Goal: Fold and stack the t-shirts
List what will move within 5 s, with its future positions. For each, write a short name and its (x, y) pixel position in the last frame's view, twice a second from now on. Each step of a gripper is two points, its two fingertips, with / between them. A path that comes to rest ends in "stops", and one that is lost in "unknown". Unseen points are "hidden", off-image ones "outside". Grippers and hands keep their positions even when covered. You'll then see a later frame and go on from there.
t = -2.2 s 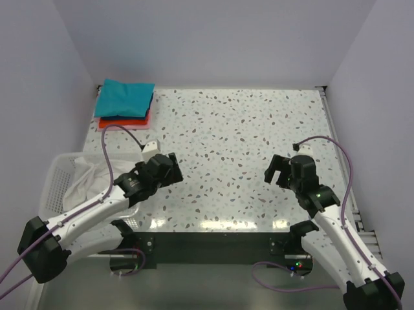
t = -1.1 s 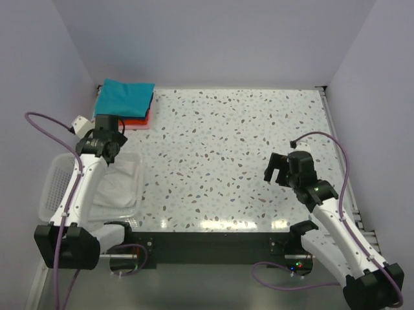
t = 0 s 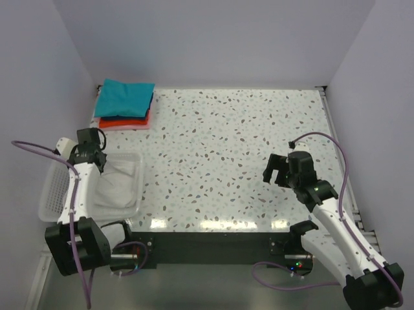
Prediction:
white t-shirt: (103, 182) (103, 182) (105, 178) (110, 170) (127, 141) (173, 135) (221, 182) (228, 187) stops
robot's left gripper: (96, 167)/(96, 167) (88, 171)/(97, 150) (104, 187)/(111, 173) (99, 166)/(99, 166) (89, 121)/(89, 121) (171, 115)/(171, 115) (209, 168)/(227, 175) (189, 155)/(209, 156) (201, 149)/(220, 150) (218, 152)/(218, 152) (216, 153)/(216, 153)
robot's right gripper: (264, 173)/(285, 177) (264, 173)/(285, 177) (264, 174)/(285, 178) (264, 174)/(285, 177) (264, 172)/(285, 175) (264, 172)/(285, 175) (264, 172)/(286, 176) (262, 170)/(283, 174) (257, 169)/(278, 173) (255, 169)/(275, 173) (256, 171)/(272, 173)

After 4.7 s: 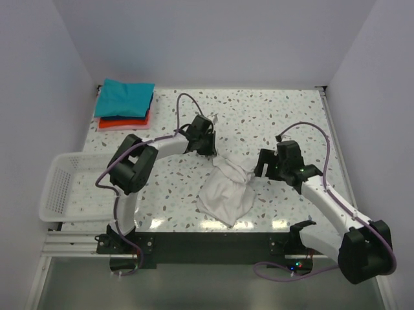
white t-shirt: (228, 187) (228, 187) (230, 183) (253, 136) (249, 154) (243, 175) (231, 178) (228, 178) (228, 178) (228, 178) (224, 177)
robot's left gripper: (217, 154)/(217, 154) (215, 153)/(215, 153) (214, 149)/(214, 149) (204, 99)/(204, 99) (175, 81)/(175, 81) (180, 81)/(180, 81) (168, 143)/(168, 143) (160, 146)/(160, 146) (160, 148)/(160, 148) stops
robot's right gripper: (255, 170)/(273, 174) (256, 167)/(267, 169) (256, 159)/(256, 159) (273, 118)/(273, 118) (304, 115)/(304, 115) (280, 117)/(280, 117) (236, 146)/(254, 145) (259, 177)/(280, 182) (230, 207)/(250, 199) (222, 190)/(235, 186) (235, 177)/(235, 177)

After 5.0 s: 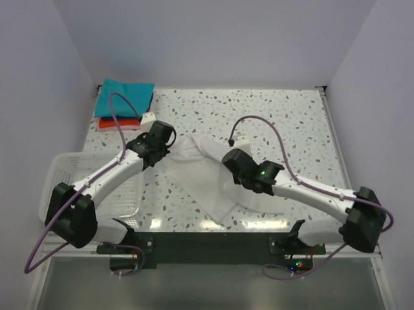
white t-shirt: (223, 177) (223, 148) (224, 151) (231, 163) (233, 167) (233, 168) (233, 168) (233, 168) (231, 164) (227, 141) (248, 123)
robot's left gripper: (158, 149)/(158, 149) (131, 113)/(131, 113) (99, 102)/(99, 102) (161, 123)/(161, 123) (171, 133)/(171, 133) (168, 141)/(168, 141) (168, 143)/(168, 143) (168, 143)/(168, 143) (168, 139)/(168, 139) (157, 109)/(157, 109) (119, 78)/(119, 78)
robot's right gripper: (239, 172)/(239, 172) (292, 138)/(292, 138) (325, 141)/(325, 141) (288, 148)/(288, 148) (260, 141)/(283, 141) (225, 206)/(243, 194) (235, 212)/(244, 206) (239, 206)/(239, 206) (261, 147)/(261, 147) (306, 96)/(306, 96) (371, 74)/(371, 74)

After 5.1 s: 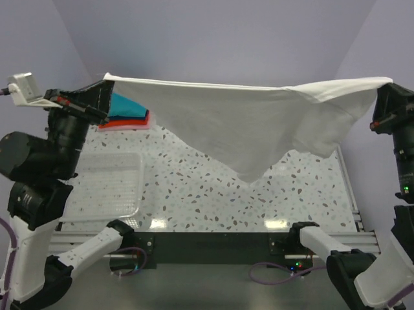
white t-shirt: (254, 119) (242, 153) (227, 174) (220, 177) (219, 176) (220, 173) (221, 169) (224, 158) (227, 152) stops
robot's left gripper: (110, 78)/(110, 78) (105, 79)/(105, 79) (172, 102)/(172, 102) (166, 115)/(186, 110) (162, 140)/(182, 134) (166, 149)/(185, 144) (171, 145)/(190, 140) (176, 134)/(194, 128) (179, 128)/(196, 122) (172, 130)/(190, 123) (166, 158)/(187, 151)
robot's right gripper: (383, 78)/(383, 78) (397, 89)/(397, 89) (293, 94)/(293, 94) (264, 111)/(284, 113) (268, 140)/(288, 145) (262, 151)/(281, 156) (261, 141)/(280, 146) (264, 128)/(282, 133) (266, 122)/(285, 126) (270, 116)/(289, 121) (276, 135)/(297, 142)

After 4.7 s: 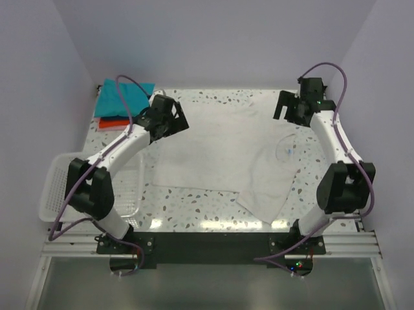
white t-shirt: (228, 151) (228, 151) (228, 151) (228, 151) (228, 151) (228, 151) (228, 151) (227, 149) (227, 144) (228, 140) (228, 138)
robot's left gripper: (166, 133)/(186, 125) (158, 183)/(179, 175) (158, 189)/(177, 178) (160, 187)/(175, 176) (163, 183)/(167, 180) (165, 181)/(165, 181) (165, 181)/(165, 181) (166, 181)/(166, 181) (171, 173)/(171, 173) (172, 158)/(172, 158) (174, 147)/(174, 147)
robot's right gripper: (275, 117)/(296, 122) (276, 148)/(296, 155) (273, 155)/(294, 162) (272, 155)/(292, 162) (269, 160)/(289, 166) (249, 207)/(269, 205) (257, 217)/(268, 216) (267, 207)/(267, 207) (269, 178)/(269, 178) (272, 159)/(272, 159) (272, 150)/(272, 150)

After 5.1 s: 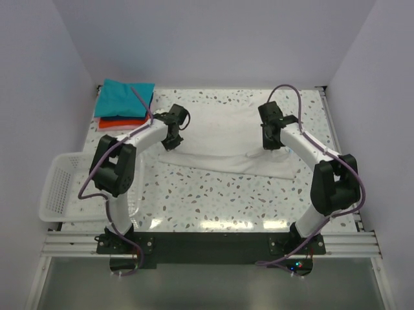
white t-shirt: (228, 138) (228, 136) (228, 136) (228, 137) (228, 150) (226, 168) stops
robot's left gripper: (172, 147)/(172, 147) (170, 143)/(173, 141) (165, 134)/(182, 122) (176, 144)/(194, 135) (173, 160)/(191, 151) (167, 183)/(186, 173) (166, 146)/(185, 135) (162, 127)/(176, 120) (161, 129)/(169, 124) (165, 127)/(165, 126) (165, 129)/(165, 129)
robot's right gripper: (272, 148)/(272, 148) (268, 140)/(270, 140) (261, 131)/(283, 131) (255, 154)/(275, 155) (258, 168)/(278, 171) (266, 188)/(287, 194) (266, 151)/(287, 157) (262, 152)/(284, 157) (261, 153)/(282, 157) (261, 149)/(282, 153) (256, 110)/(276, 115)

